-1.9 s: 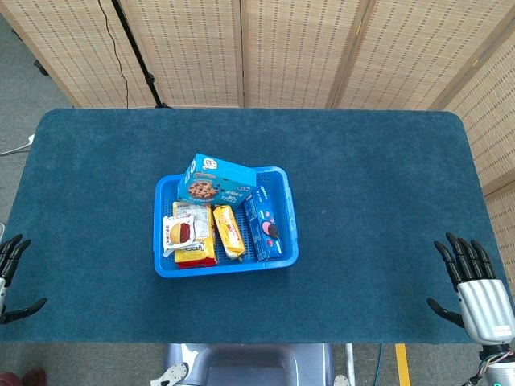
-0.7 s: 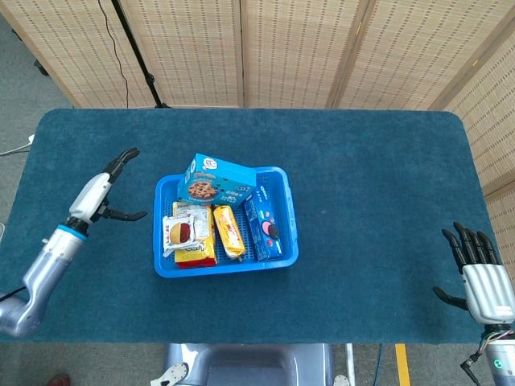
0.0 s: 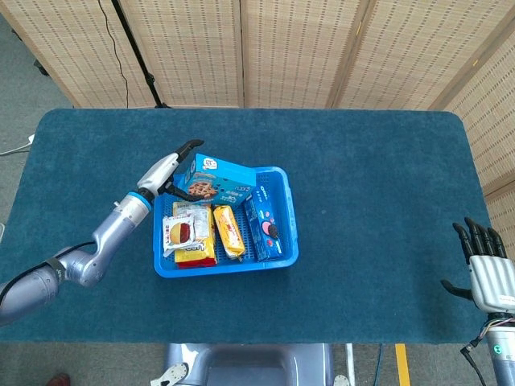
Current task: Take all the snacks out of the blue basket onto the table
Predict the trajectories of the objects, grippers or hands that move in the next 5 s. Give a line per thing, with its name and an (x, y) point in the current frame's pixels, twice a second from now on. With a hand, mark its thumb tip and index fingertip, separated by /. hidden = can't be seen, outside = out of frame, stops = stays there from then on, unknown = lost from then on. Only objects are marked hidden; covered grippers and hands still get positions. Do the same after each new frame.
light blue cookie box: (216, 181) (204, 170) (144, 143) (118, 154) (133, 142) stops
small white pastry packet: (179, 233) (180, 233) (180, 233) (180, 233) (180, 233) (180, 233) (180, 233) (183, 233) (183, 239) (175, 230) (144, 213)
left robot hand: (204, 197)/(204, 142) (190, 174)/(186, 139) (133, 147)/(120, 117) (116, 167)/(99, 128) (124, 174)/(108, 115) (147, 216)/(154, 156) (167, 244)/(183, 189) (180, 249)/(197, 196) (186, 236)/(185, 221) (176, 221)/(168, 219) (141, 203)/(130, 206)
right robot hand: (441, 281)/(453, 224) (439, 282)/(450, 224) (435, 284)/(445, 226) (432, 285)/(440, 227) (430, 284)/(439, 227) (431, 284)/(439, 227) (433, 283)/(442, 226) (434, 282)/(443, 225) (434, 283)/(443, 225) (432, 284)/(441, 226) (428, 285)/(436, 228)

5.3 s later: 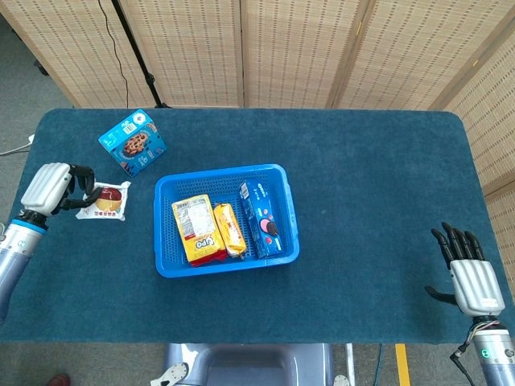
small white pastry packet: (105, 200) (123, 216) stops
yellow cracker packet: (230, 230) (230, 230) (230, 230) (230, 230) (230, 230) (231, 232) (232, 232) (203, 217) (140, 207) (105, 227) (105, 235)
left robot hand: (101, 189)/(89, 195) (108, 221)/(105, 164) (153, 240)/(173, 188) (192, 247)/(229, 206) (216, 243)/(249, 205) (220, 239)/(245, 212) (219, 238)/(236, 217) (186, 227)/(200, 203) (126, 220)/(136, 189) (100, 235)/(112, 195) (141, 235)/(164, 186)
right robot hand: (425, 286)/(431, 229) (424, 287)/(430, 230) (427, 285)/(435, 228) (432, 282)/(442, 225) (435, 281)/(445, 224) (435, 280)/(447, 223) (436, 280)/(448, 223) (434, 281)/(445, 224) (430, 283)/(441, 225) stops

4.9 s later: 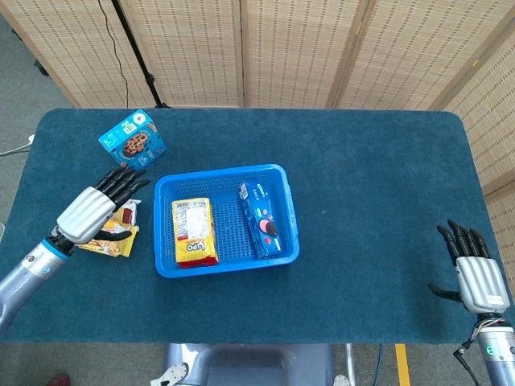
yellow and red Lipo bag: (194, 232) (194, 232) (194, 232) (194, 232) (194, 232) (196, 225) (175, 207) (110, 194) (95, 196) stops
left robot hand: (131, 233)/(150, 182) (173, 241)/(211, 202) (189, 242)/(228, 212) (184, 244)/(225, 218) (181, 245)/(222, 226) (180, 235)/(213, 219) (154, 217)/(183, 194) (93, 207)/(111, 180) (94, 206)/(108, 158) (115, 228)/(124, 170) (75, 257)/(66, 196)
right robot hand: (427, 284)/(437, 226) (433, 282)/(445, 224) (436, 280)/(450, 222) (437, 279)/(450, 221) (436, 279)/(450, 221) (434, 279)/(448, 222) (431, 281)/(443, 224) (427, 283)/(437, 226) (426, 283)/(437, 226) (428, 279)/(435, 221) (394, 253)/(374, 199)

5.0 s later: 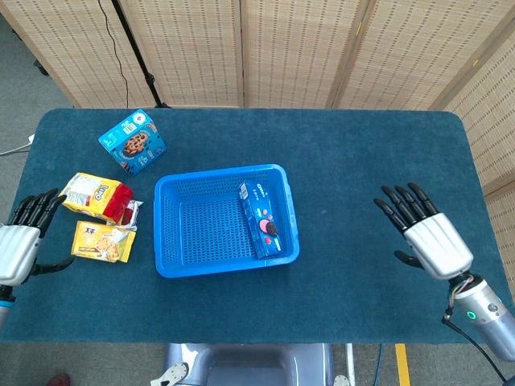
long blue Oreo box: (261, 219) (261, 219) (261, 219) (261, 219) (261, 219) (261, 219) (260, 218) (254, 218) (243, 207) (281, 175) (306, 184)
left robot hand: (75, 257)/(66, 196) (67, 267)/(51, 206) (67, 268)/(51, 206) (68, 269)/(53, 207) (70, 269)/(57, 206) (73, 270)/(61, 207) (74, 271)/(64, 207) (75, 271)/(65, 208) (78, 272)/(69, 210) (79, 275)/(71, 212) (79, 279)/(72, 216)
right robot hand: (394, 253)/(374, 199) (331, 236)/(294, 195) (262, 234)/(223, 203) (256, 238)/(212, 216) (256, 240)/(211, 224) (262, 240)/(221, 229) (265, 243)/(226, 238) (263, 244)/(232, 241) (256, 235)/(231, 239) (293, 205)/(266, 209) (319, 200)/(285, 183)

